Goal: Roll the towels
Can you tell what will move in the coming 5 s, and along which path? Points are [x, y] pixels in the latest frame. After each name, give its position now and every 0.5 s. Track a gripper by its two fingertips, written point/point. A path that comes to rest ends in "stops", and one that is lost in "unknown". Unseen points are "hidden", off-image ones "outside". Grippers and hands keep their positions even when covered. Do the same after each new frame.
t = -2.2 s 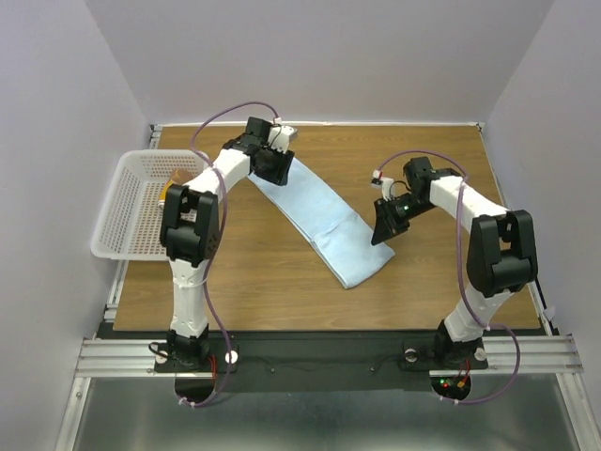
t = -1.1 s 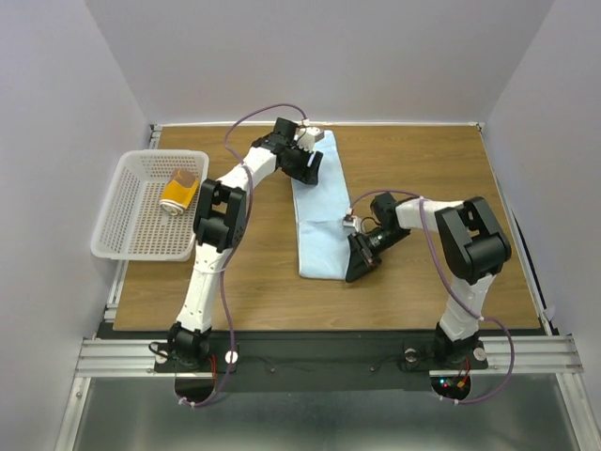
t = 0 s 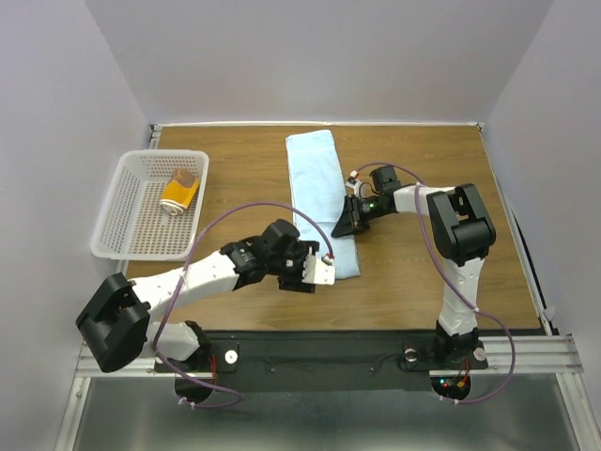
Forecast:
light blue towel: [321, 205] [321, 205] [323, 208] [326, 217] [327, 221] [326, 215] [325, 213] stops
robot's left gripper: [308, 254]/[305, 279] [321, 270]/[317, 285] [320, 274]/[320, 274] [320, 293]/[320, 293] [329, 277]/[329, 277] [323, 252]/[323, 252] [324, 245]/[324, 245] [320, 244]/[320, 244] [316, 238]/[316, 243] [297, 227]/[298, 239] [319, 250]/[315, 273]
robot's right gripper: [333, 236]/[335, 237] [333, 237]/[334, 237] [332, 238]/[334, 239] [339, 244]/[341, 244] [337, 248]/[339, 248] [334, 248]/[338, 248] [338, 229]/[344, 229] [339, 231]/[343, 231] [341, 251]/[344, 252] stops

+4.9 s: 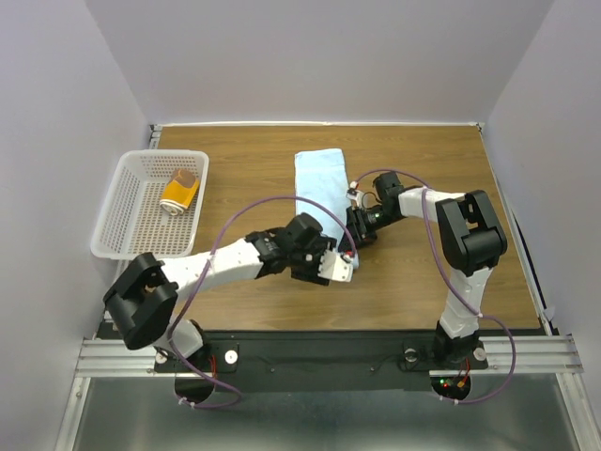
light blue towel: [323, 210] [323, 210] [323, 210] [320, 218] [320, 221] [317, 222] [316, 223] [317, 232] stops
robot's left gripper: [319, 246]/[315, 268] [323, 250]/[320, 266] [322, 262]/[322, 265] [320, 272]/[320, 274] [322, 275]/[322, 276] [319, 276]/[319, 277] [310, 270]/[311, 276] [281, 240]/[285, 246] [271, 218]/[277, 240] [296, 262]/[292, 290] [302, 262]/[296, 279]
robot's right gripper: [340, 251]/[345, 251] [340, 251]/[345, 251] [340, 243]/[352, 241] [369, 228]/[384, 214] [353, 261]/[361, 244] [332, 282]/[336, 268] [329, 277]/[329, 277] [332, 286]/[332, 286] [325, 282]/[325, 282] stops

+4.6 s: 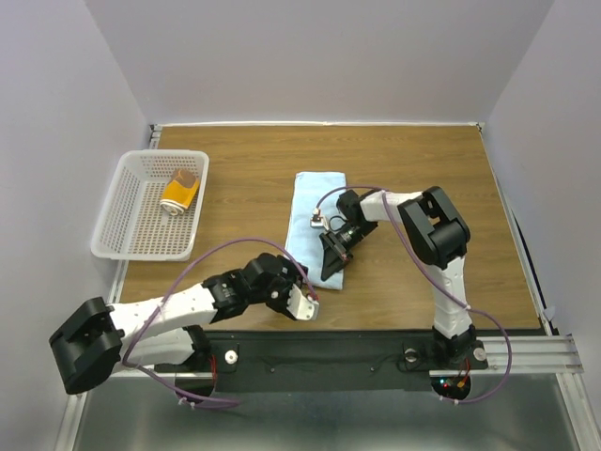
robot's left gripper: [299, 264]/[294, 291] [301, 265]/[297, 278] [301, 275]/[300, 278] [307, 273]/[306, 276] [307, 269]/[307, 271] [307, 268]/[307, 269] [305, 262]/[305, 266] [280, 217]/[283, 235] [283, 232]/[286, 264] [312, 253]/[306, 283] [310, 272]/[308, 277]
robot's right gripper: [322, 280]/[322, 280] [321, 280]/[321, 280] [325, 261]/[330, 262] [352, 222]/[363, 213] [350, 252]/[360, 233] [324, 270]/[330, 244] [330, 271]/[331, 267] [331, 278]/[331, 274] [328, 281]/[329, 279] stops

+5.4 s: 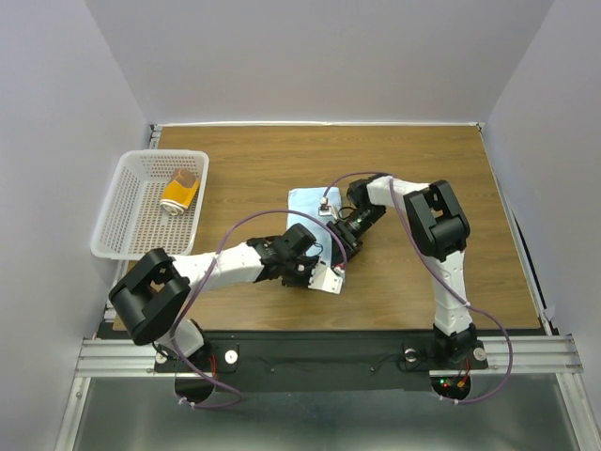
light blue towel: [315, 237] [314, 237] [313, 233] [313, 233] [312, 233] [312, 241] [309, 245] [310, 247] [309, 249] [306, 248] [306, 244]
robot's left gripper: [307, 274]/[305, 280] [306, 271]/[305, 276] [306, 266]/[305, 268] [306, 265]/[306, 267] [298, 255]/[299, 264] [266, 205]/[272, 225] [286, 239]/[285, 272] [309, 258]/[302, 287] [305, 270]/[303, 279] [303, 266]/[302, 274] [305, 264]/[305, 269]
robot's right gripper: [332, 268]/[337, 268] [356, 226]/[366, 213] [342, 258]/[351, 234] [320, 280]/[326, 254] [322, 268]/[323, 266] [321, 274]/[322, 272] [316, 277]/[317, 276] [318, 278]/[319, 278] [319, 270]/[324, 272] [342, 212]/[359, 206] [370, 194]/[391, 183]

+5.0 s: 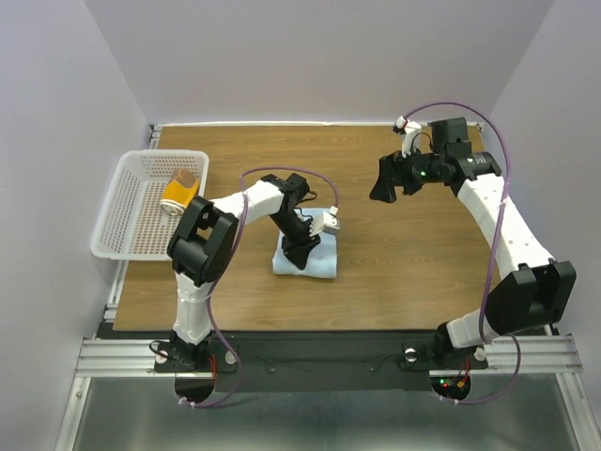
light blue towel: [306, 244] [305, 244] [303, 248] [302, 250] [306, 254] [310, 259] stops
robot's left gripper: [305, 264]/[305, 269] [304, 265]/[304, 268] [302, 269]/[303, 272] [299, 265]/[299, 271] [274, 217]/[277, 233] [230, 160]/[244, 191] [282, 244]/[278, 275] [304, 267]/[296, 290] [304, 270]/[302, 275] [304, 273]/[303, 275] [307, 267]/[306, 269]
robot's right gripper: [370, 195]/[391, 183] [331, 262]/[341, 235] [315, 279]/[318, 256] [315, 277]/[315, 269] [321, 283]/[321, 276] [320, 282]/[322, 278] [321, 284]/[322, 282] [321, 281]/[322, 281] [322, 279]/[323, 279] [329, 241]/[338, 238] [361, 213]/[373, 203]

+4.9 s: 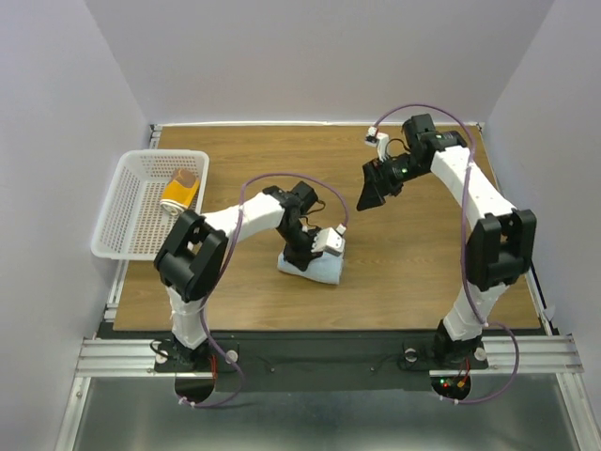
robot's left gripper: [307, 268]/[306, 270] [307, 265]/[307, 267] [309, 265]/[309, 267] [310, 265]/[309, 267] [296, 240]/[296, 253] [266, 203]/[272, 222] [284, 241]/[282, 272] [305, 254]/[299, 279] [305, 266]/[302, 276] [305, 260]/[304, 269] [302, 256]/[302, 262]
robot's right gripper: [357, 209]/[369, 200] [351, 242]/[358, 230] [320, 277]/[326, 247] [322, 267]/[323, 260] [323, 271]/[323, 269] [321, 271]/[321, 269] [320, 271]/[320, 269] [321, 271]/[321, 271] [327, 261]/[331, 255] [359, 223]/[366, 210] [341, 260]/[349, 241]

